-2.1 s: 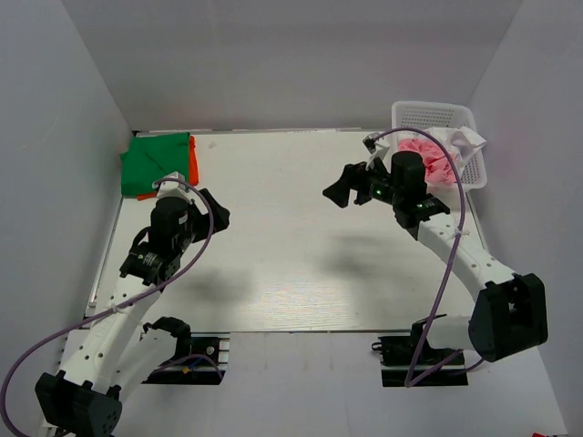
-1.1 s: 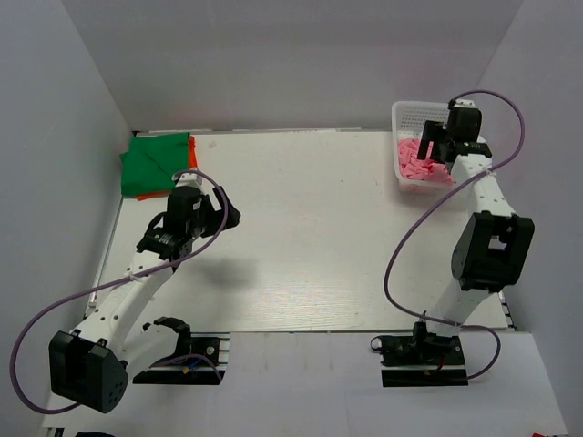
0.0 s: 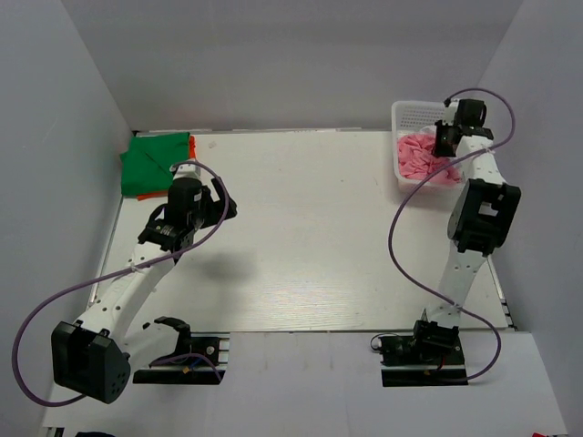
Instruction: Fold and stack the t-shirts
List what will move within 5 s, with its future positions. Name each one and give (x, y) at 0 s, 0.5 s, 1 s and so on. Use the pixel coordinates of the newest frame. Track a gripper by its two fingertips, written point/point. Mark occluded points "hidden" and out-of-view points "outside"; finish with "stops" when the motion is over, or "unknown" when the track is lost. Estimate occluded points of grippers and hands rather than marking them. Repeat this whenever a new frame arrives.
white t-shirt: (446, 151) (443, 144) (443, 138) (439, 151) (439, 149) (439, 149) (434, 108) (430, 66) (364, 129) (306, 223) (306, 233)
pink t-shirt: (427, 158) (448, 123) (466, 85) (444, 127) (424, 161) stops
robot's left gripper: (206, 212)/(235, 203) (205, 208)/(235, 199) (205, 207)/(234, 198) (207, 209)/(236, 200) (209, 212)/(238, 203) (212, 216)/(241, 206) (215, 218)/(244, 211) (216, 209)/(244, 201) (217, 205)/(244, 196) (219, 217)/(245, 203) (263, 270)/(290, 270)
robot's right gripper: (435, 150)/(439, 150) (495, 53)/(501, 53) (503, 42)/(510, 42) (446, 112)/(472, 112) (434, 125)/(464, 127) (428, 136)/(452, 143) (446, 116)/(447, 116) (488, 9)/(488, 9) (377, 38)/(377, 38) (350, 177)/(369, 178) (370, 212)/(393, 221)

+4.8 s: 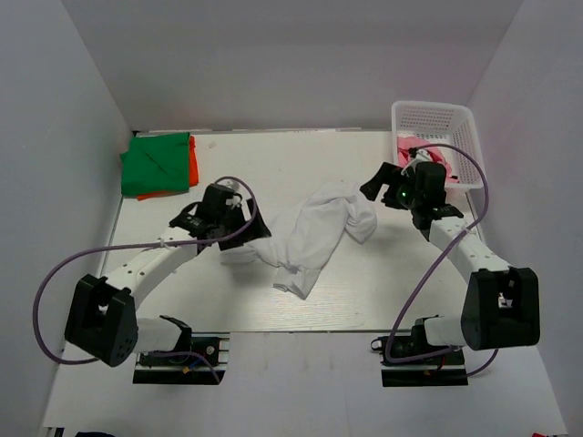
white t-shirt: (306, 233) (306, 233) (306, 233) (301, 224) (308, 215) (304, 191) (296, 186) (305, 218) (302, 226) (291, 199) (286, 173)
robot's left gripper: (244, 242)/(271, 234) (275, 290)/(302, 298) (281, 282)/(307, 294) (291, 265)/(292, 265) (298, 218)/(299, 218) (250, 156)/(250, 156) (196, 151)/(196, 151) (233, 153)/(234, 153) (245, 175)/(245, 175) (239, 146)/(239, 146) (228, 138)/(248, 125)
robot's right gripper: (362, 187)/(384, 193) (374, 229)/(399, 239) (375, 232)/(399, 241) (357, 233)/(379, 239) (362, 217)/(362, 217) (404, 142)/(404, 142) (451, 132)/(451, 132) (438, 137)/(438, 137) (379, 158)/(379, 158) (360, 126)/(360, 126) (341, 125)/(364, 125)

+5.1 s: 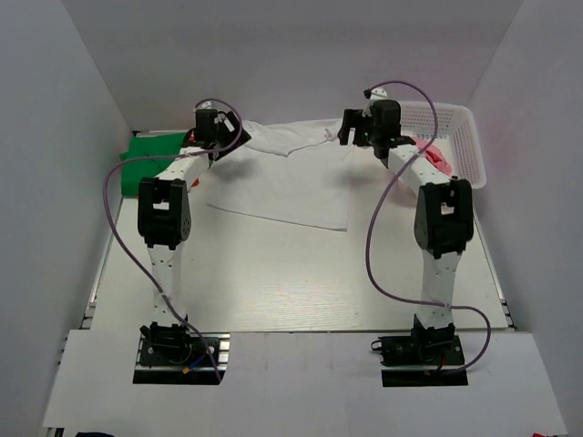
white t-shirt: (285, 169) (285, 169) (290, 182) (297, 213) (294, 237) (300, 242) (300, 242) (299, 240) (301, 237) stops
robot's left gripper: (230, 147)/(251, 135) (249, 176)/(271, 164) (248, 192)/(270, 179) (231, 212)/(255, 200) (218, 216)/(244, 204) (229, 229)/(256, 217) (224, 234)/(251, 223) (218, 236)/(245, 225) (217, 235)/(243, 225) (216, 234)/(243, 225) (212, 227)/(240, 217)
robot's right gripper: (339, 133)/(363, 132) (323, 173)/(346, 172) (313, 205)/(336, 204) (284, 301)/(300, 284) (250, 279)/(264, 256) (289, 214)/(313, 202) (291, 216)/(308, 206) (303, 208)/(303, 208) (333, 173)/(333, 173) (360, 152)/(369, 153) (322, 161)/(345, 154)

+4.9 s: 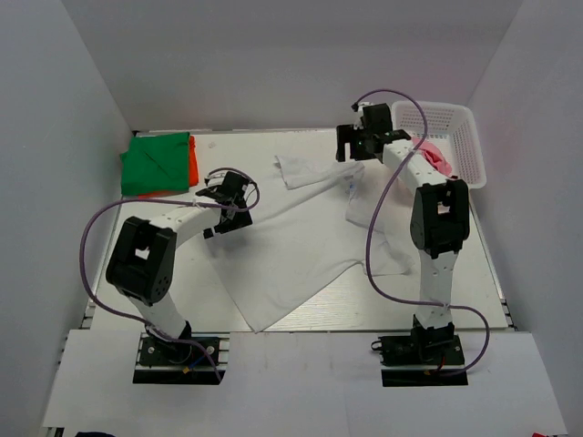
white t-shirt: (302, 237) (302, 237) (302, 236) (302, 232) (301, 219) (298, 206) (294, 206) (294, 209) (292, 215) stops
robot's left gripper: (212, 233)/(241, 225) (212, 222)/(239, 210) (209, 229)/(236, 217) (211, 221)/(238, 211) (217, 200)/(244, 196) (224, 168)/(250, 163) (223, 181)/(251, 174) (227, 233)/(254, 225) (213, 240)/(240, 230) (213, 220)/(242, 211) (214, 198)/(241, 190)
robot's right gripper: (336, 156)/(360, 154) (281, 182)/(300, 167) (294, 181)/(298, 178) (313, 156)/(313, 156) (346, 119)/(371, 119) (333, 170)/(360, 165) (339, 209)/(364, 204) (357, 213)/(360, 213) (393, 238)/(398, 239) (352, 199)/(379, 201) (324, 167)/(348, 166)

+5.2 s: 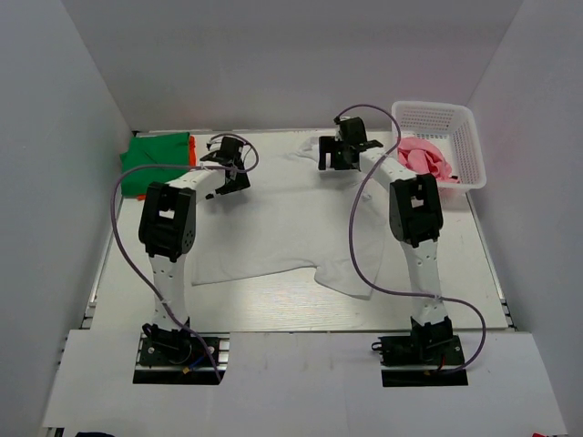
white t-shirt: (291, 216) (293, 202) (295, 197) (295, 197) (295, 197) (295, 197) (295, 198) (295, 205) (295, 218) (293, 212) (293, 203)
robot's left gripper: (213, 195)/(239, 187) (221, 178)/(247, 174) (226, 167)/(252, 163) (189, 222)/(216, 205) (183, 261)/(206, 241) (198, 250)/(198, 250) (201, 251)/(201, 251) (201, 260)/(201, 260) (199, 272)/(199, 272) (196, 246)/(196, 246) (194, 226)/(194, 226)
robot's right gripper: (321, 165)/(344, 165) (329, 146)/(350, 154) (326, 148)/(348, 149) (324, 188)/(349, 183) (349, 215)/(376, 216) (356, 235)/(383, 237) (352, 272)/(370, 274) (362, 276)/(362, 276) (362, 275)/(362, 275) (364, 232)/(364, 232) (364, 199)/(364, 199)

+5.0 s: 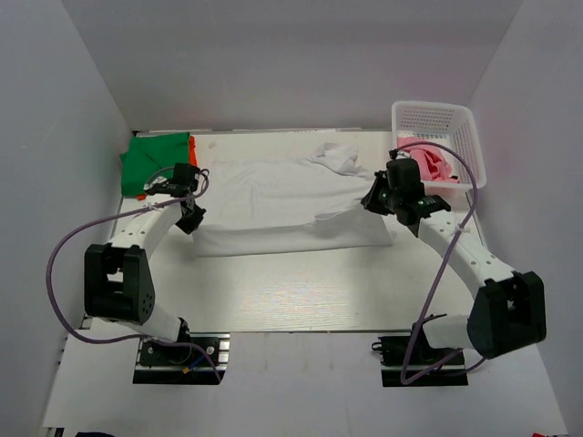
white t-shirt: (293, 203) (293, 199) (293, 199) (294, 212) (295, 237) stops
robot's left gripper: (194, 227)/(194, 227) (188, 219)/(205, 202) (194, 208)/(215, 187) (205, 234)/(227, 216) (195, 260)/(218, 240) (187, 212)/(209, 193) (190, 201)/(212, 185) (195, 197)/(208, 189) (202, 194)/(203, 193) stops
robot's right gripper: (364, 200)/(364, 200) (355, 186)/(360, 188) (343, 193)/(367, 200) (346, 221)/(369, 228) (353, 247)/(378, 250) (347, 194)/(372, 197) (340, 174)/(363, 175) (347, 179)/(370, 181) (350, 178)/(352, 179) (341, 159)/(341, 159) (343, 162)/(343, 162)

